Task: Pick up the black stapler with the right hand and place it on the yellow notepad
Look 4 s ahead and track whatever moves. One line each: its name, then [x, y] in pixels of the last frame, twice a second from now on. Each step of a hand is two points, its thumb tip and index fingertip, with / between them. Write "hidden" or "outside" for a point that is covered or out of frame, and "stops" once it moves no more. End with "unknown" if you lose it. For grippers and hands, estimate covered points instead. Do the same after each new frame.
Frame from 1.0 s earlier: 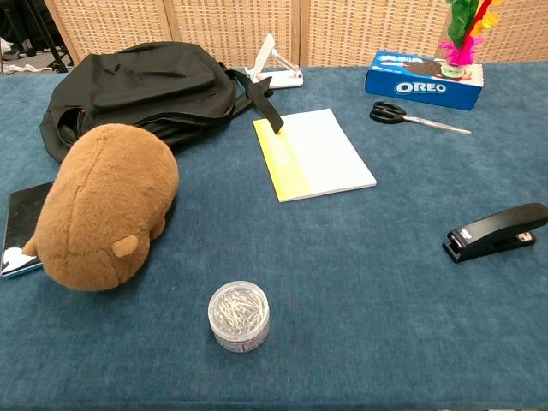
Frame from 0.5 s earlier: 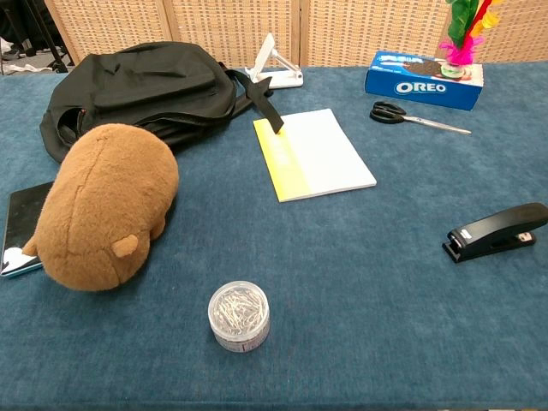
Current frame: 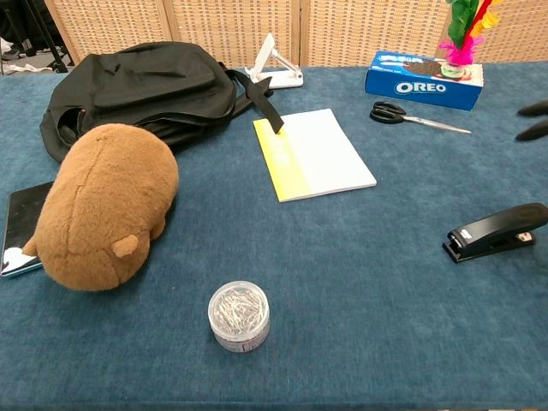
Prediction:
black stapler: [495, 232] [495, 232] [490, 219] [427, 143] [331, 102] [280, 121] [290, 140] stops
right robot hand: [546, 218]/[516, 139] [545, 263]/[469, 189] [500, 231]/[469, 201] [430, 150]/[408, 129] [331, 108]/[311, 89] [283, 128]/[262, 108] [294, 146]/[275, 130] [286, 103]/[237, 66] outside

